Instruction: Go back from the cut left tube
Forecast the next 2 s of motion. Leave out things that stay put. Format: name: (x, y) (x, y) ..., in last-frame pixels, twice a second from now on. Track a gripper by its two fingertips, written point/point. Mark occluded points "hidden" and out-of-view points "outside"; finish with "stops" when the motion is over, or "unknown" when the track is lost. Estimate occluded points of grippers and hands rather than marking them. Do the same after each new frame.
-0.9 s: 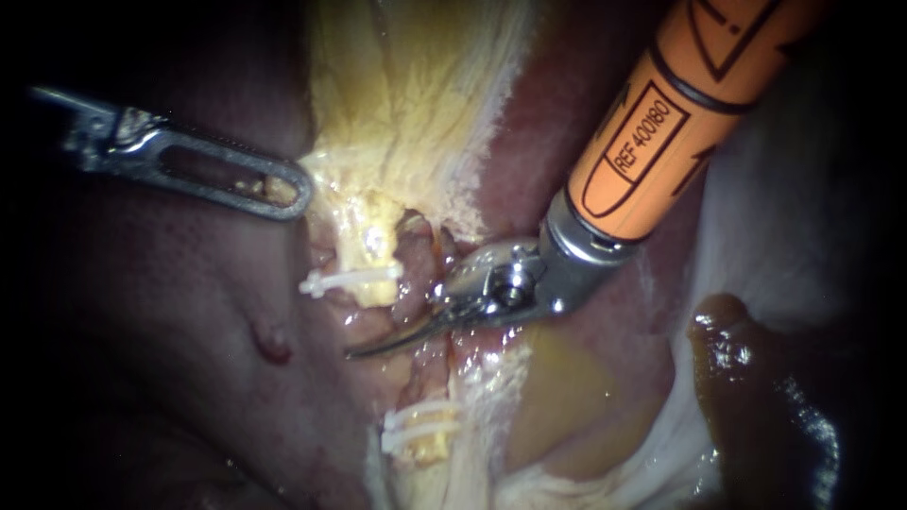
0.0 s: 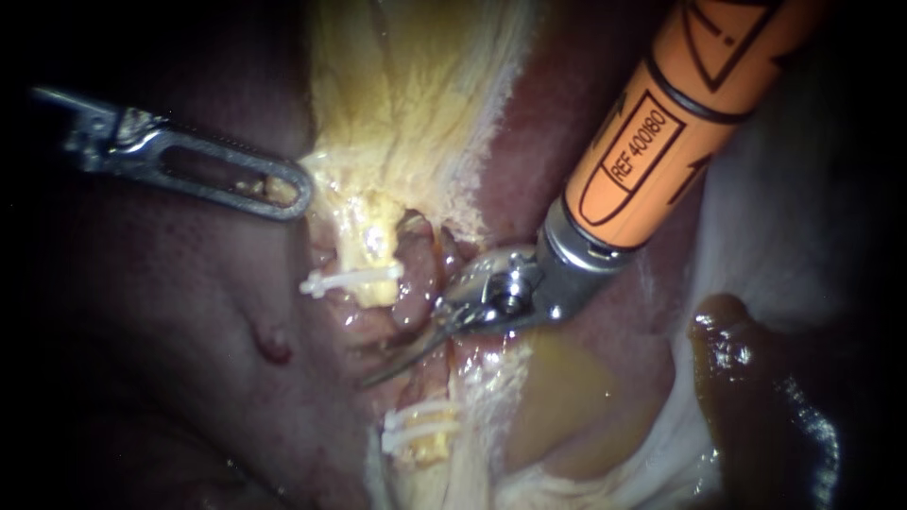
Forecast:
yellow gallbladder with clipped duct: (402, 125) (402, 125) (402, 125) (407, 126) (431, 131)
left gripper: (310, 197)/(312, 183) (310, 197)/(312, 183) (309, 197)/(310, 183) (321, 201)/(323, 187) (382, 221)/(384, 207)
right gripper: (353, 350)/(360, 387) (374, 337)/(385, 396) (484, 309)/(496, 384) (571, 248)/(582, 331) (570, 251)/(581, 333)

